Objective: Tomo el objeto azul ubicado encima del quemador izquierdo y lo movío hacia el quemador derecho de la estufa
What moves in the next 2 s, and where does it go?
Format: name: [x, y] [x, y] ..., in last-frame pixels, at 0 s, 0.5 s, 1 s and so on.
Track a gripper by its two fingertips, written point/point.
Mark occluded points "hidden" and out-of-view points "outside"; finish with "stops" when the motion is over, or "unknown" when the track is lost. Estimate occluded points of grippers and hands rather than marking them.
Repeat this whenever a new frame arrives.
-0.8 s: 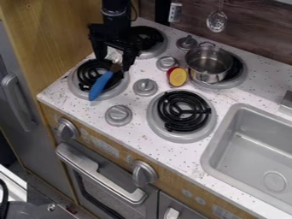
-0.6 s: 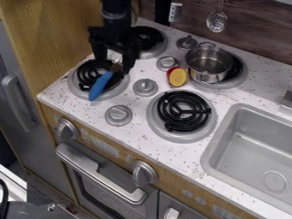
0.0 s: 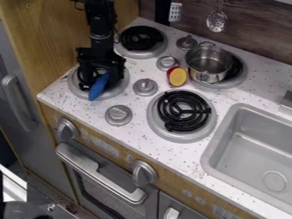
blue-handled spoon: [105, 78] [104, 79] [122, 81] [142, 88] [168, 112]
black robot gripper: [88, 83]/[114, 87] [94, 84]/[112, 86] [114, 84]/[129, 87] [135, 88]/[147, 93] [160, 111]/[174, 117]

